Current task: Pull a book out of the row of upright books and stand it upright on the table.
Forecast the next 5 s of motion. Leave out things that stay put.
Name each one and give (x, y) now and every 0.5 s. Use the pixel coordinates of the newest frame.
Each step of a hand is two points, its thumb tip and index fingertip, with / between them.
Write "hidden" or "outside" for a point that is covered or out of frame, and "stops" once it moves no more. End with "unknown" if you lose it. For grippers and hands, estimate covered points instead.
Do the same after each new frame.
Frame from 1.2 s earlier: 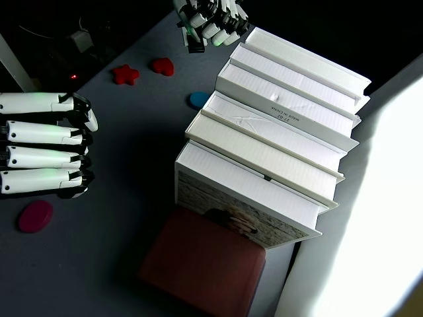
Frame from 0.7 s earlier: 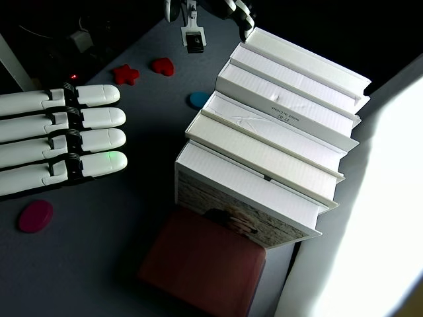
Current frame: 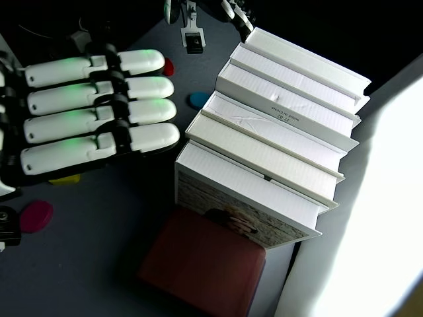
white book with creased edge: (268, 141) (268, 141) (264, 138) (238, 124) (191, 105) (179, 102) (172, 100) (172, 100) (152, 94) (132, 89) (114, 88)
left robot hand: (59, 155)/(178, 135) (99, 134)/(239, 107) (135, 123)/(262, 104) (112, 97)/(232, 70) (71, 87)/(165, 58) (62, 76)/(158, 49) (68, 77)/(152, 31) (97, 98)/(149, 0) (85, 94)/(133, 14) (73, 90)/(118, 28) (63, 88)/(106, 44)
right robot hand: (169, 23)/(231, 20) (169, 24)/(229, 22) (169, 23)/(230, 22) (170, 20)/(232, 19) (172, 20)/(234, 18) (172, 19)/(231, 16) (173, 20)/(232, 16) (176, 22)/(236, 17) (176, 23)/(236, 20) (176, 24)/(236, 24) (177, 25)/(236, 27)

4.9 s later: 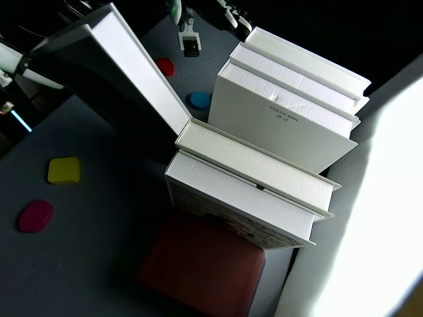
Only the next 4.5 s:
white book with creased edge: (116, 84) (106, 105) (97, 125) (95, 142) (118, 143) (110, 141) (103, 139) stops
left robot hand: (63, 87)/(106, 40) (63, 92)/(108, 63) (63, 98)/(110, 86) (65, 102)/(120, 101) (71, 99)/(148, 90) (56, 89)/(125, 88) (34, 72)/(142, 44) (23, 73)/(140, 25) (0, 198)/(64, 186) outside
right robot hand: (176, 24)/(236, 27) (178, 26)/(237, 29) (180, 28)/(239, 30) (182, 29)/(240, 32) (182, 29)/(240, 33) (183, 27)/(241, 30) (182, 24)/(241, 25) (178, 17)/(247, 9) (181, 9)/(259, 10) (178, 2)/(260, 5)

